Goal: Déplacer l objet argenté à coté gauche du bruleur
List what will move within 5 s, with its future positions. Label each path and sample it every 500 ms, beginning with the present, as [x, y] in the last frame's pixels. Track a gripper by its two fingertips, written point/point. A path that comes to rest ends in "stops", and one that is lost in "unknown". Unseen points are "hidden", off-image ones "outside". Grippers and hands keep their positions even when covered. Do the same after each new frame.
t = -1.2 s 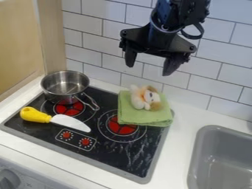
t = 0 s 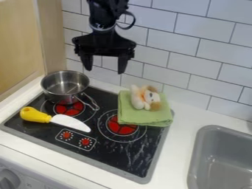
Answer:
silver pot: [67, 88] [67, 88] [67, 88] [67, 88] [61, 91] [58, 92] [63, 84] [84, 81] [108, 89] [133, 97] [151, 106]
black robot gripper: [89, 71]/[120, 74] [79, 83]/[108, 85] [74, 90]/[103, 92] [70, 93]/[95, 96] [74, 94]/[87, 95] [77, 92]/[83, 93] [82, 84]/[89, 85] [102, 83]/[110, 85] [127, 94]/[134, 96] [151, 104]/[158, 108] [168, 114]/[175, 119]

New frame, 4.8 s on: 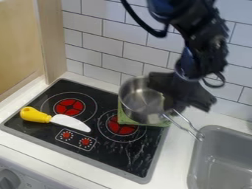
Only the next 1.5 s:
silver pot: [148, 102] [157, 111] [165, 120] [174, 128]
black robot gripper: [166, 110]/[172, 114] [172, 120]/[180, 126] [177, 129]/[187, 138] [183, 138]/[194, 150]

